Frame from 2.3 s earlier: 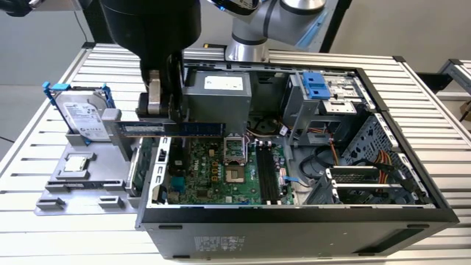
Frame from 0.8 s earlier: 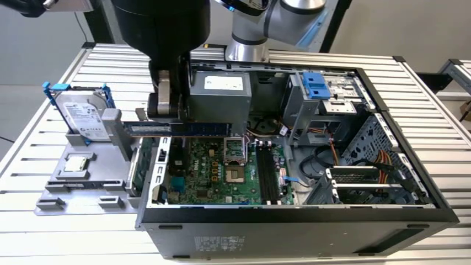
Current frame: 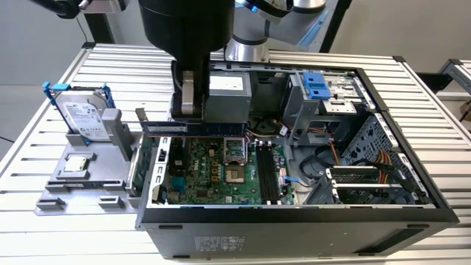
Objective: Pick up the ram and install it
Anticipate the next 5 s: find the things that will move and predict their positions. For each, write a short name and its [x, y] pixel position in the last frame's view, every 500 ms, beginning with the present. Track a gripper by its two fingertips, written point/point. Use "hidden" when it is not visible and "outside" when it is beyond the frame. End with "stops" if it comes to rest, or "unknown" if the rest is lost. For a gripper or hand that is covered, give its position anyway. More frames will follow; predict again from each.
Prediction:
blue RAM stick: [193, 130] [200, 129] [208, 129] [214, 129] [218, 129] [222, 129] [226, 129] [233, 129] [238, 127] [244, 125] [252, 123]
gripper: [198, 126]/[198, 126] [206, 126]/[206, 126] [213, 126]/[213, 126] [218, 126]/[218, 126] [223, 126]/[223, 126] [227, 126]/[227, 126] [231, 126]/[231, 126] [237, 126]/[237, 126] [242, 125]/[242, 125] [251, 121]/[251, 121] [258, 120]/[258, 120]

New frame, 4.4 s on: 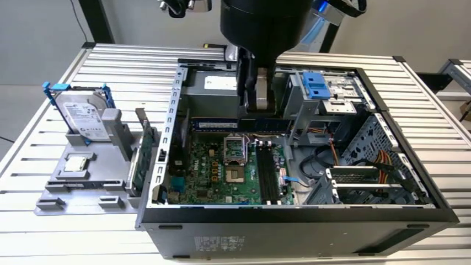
blue RAM stick: [242, 126] [250, 124] [257, 121] [258, 117] [258, 113] [263, 109] [269, 106] [274, 104] [282, 104] [290, 104] [295, 104]
gripper: [246, 122]/[246, 122] [258, 120]/[258, 120] [260, 119]/[260, 119] [261, 117]/[261, 117] [260, 111]/[260, 111] [265, 106]/[265, 106] [271, 104]/[271, 104] [277, 102]/[277, 102] [284, 101]/[284, 101] [292, 101]/[292, 101] [297, 101]/[297, 101]

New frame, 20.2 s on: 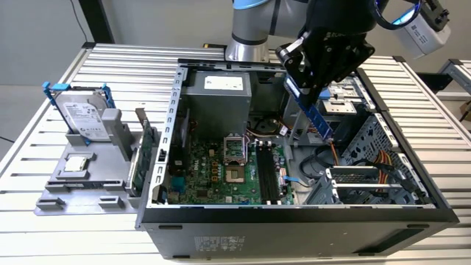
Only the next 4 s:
gripper: [306, 102]/[306, 102] [307, 102]/[307, 102] [307, 102]/[307, 102] [307, 102]/[307, 102] [306, 103]/[306, 103] [305, 105]/[305, 105] [304, 108]/[304, 108] [303, 111]/[303, 111] [303, 111]/[303, 111]

